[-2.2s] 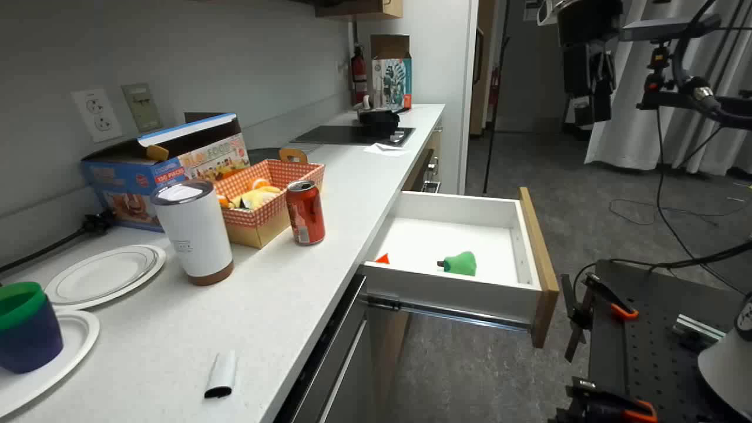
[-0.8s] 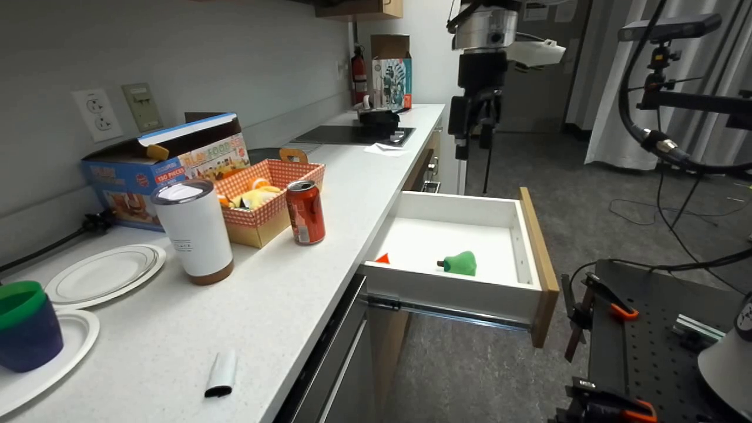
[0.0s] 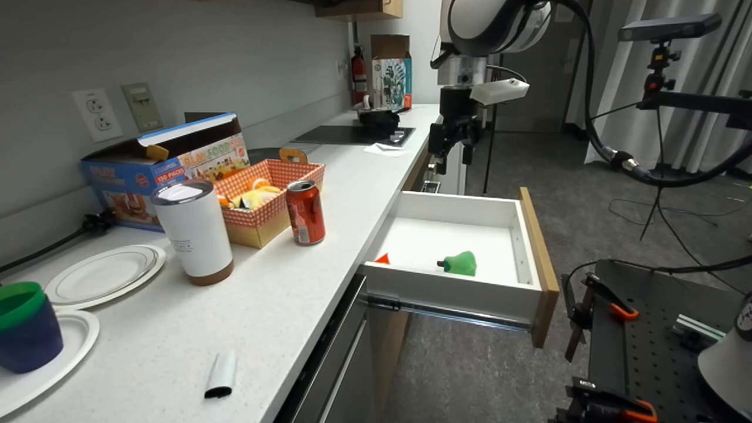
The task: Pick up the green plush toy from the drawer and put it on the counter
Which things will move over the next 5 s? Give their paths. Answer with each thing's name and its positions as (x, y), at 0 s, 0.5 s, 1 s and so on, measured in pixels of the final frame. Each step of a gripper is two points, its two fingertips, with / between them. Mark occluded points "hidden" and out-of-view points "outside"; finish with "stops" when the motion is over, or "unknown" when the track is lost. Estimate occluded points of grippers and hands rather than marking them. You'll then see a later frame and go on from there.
green plush toy: (459, 264) (459, 264) (459, 264) (461, 264) (462, 261) (471, 239) (455, 193) (405, 162) (393, 151) (391, 146) (390, 146)
gripper: (466, 163)/(442, 173) (473, 181)/(450, 192) (479, 219)/(458, 232) (474, 252)/(453, 266) (464, 263)/(452, 272) (467, 246)/(463, 249) (455, 200)/(451, 202) (392, 163)/(387, 166) (377, 152)/(373, 155) stops

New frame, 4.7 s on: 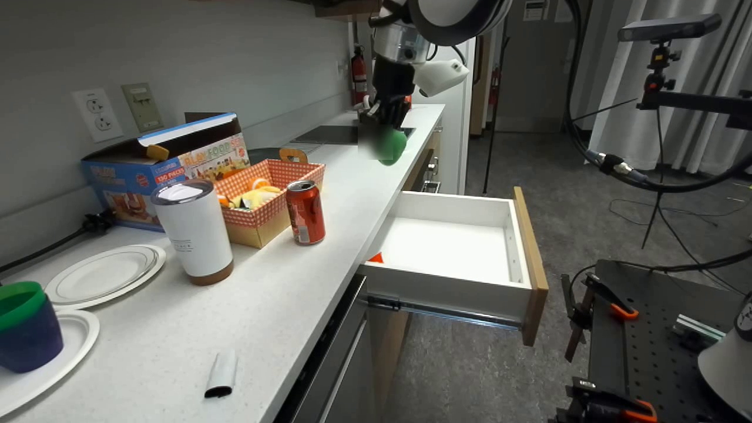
green plush toy: (390, 146) (387, 144) (347, 114) (319, 143) (291, 172) (277, 189) stops
gripper: (380, 149)/(376, 152) (380, 149)/(376, 152) (336, 116)/(331, 118) (290, 121)/(285, 123) (276, 138)/(259, 146) (278, 120)/(249, 132) (321, 98)/(294, 111) (386, 108)/(364, 122) (443, 135)/(421, 148) (486, 150)/(462, 161) (487, 151)/(463, 161)

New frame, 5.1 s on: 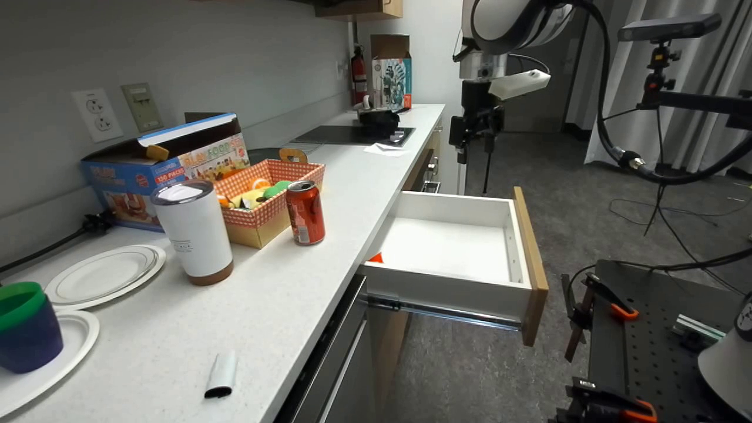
white drawer with wooden front: (449, 256) (449, 256) (449, 256) (449, 256) (449, 256) (443, 256) (415, 253) (372, 248) (350, 246) stops
gripper: (488, 151)/(463, 162) (516, 150)/(487, 160) (554, 166)/(523, 177) (570, 183)/(536, 195) (581, 194)/(546, 207) (564, 197)/(531, 210) (534, 200)/(502, 211) (480, 209)/(448, 216) (456, 206)/(424, 212) (478, 184)/(449, 194) (489, 155)/(468, 166)

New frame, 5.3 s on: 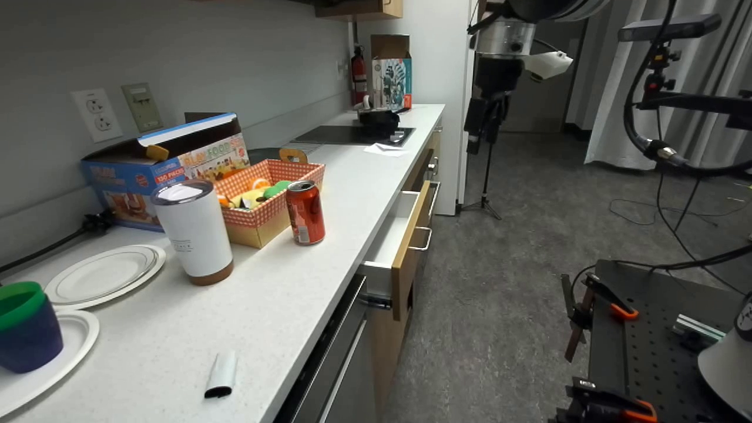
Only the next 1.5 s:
gripper: (490, 142)/(473, 152) (503, 138)/(493, 147) stops

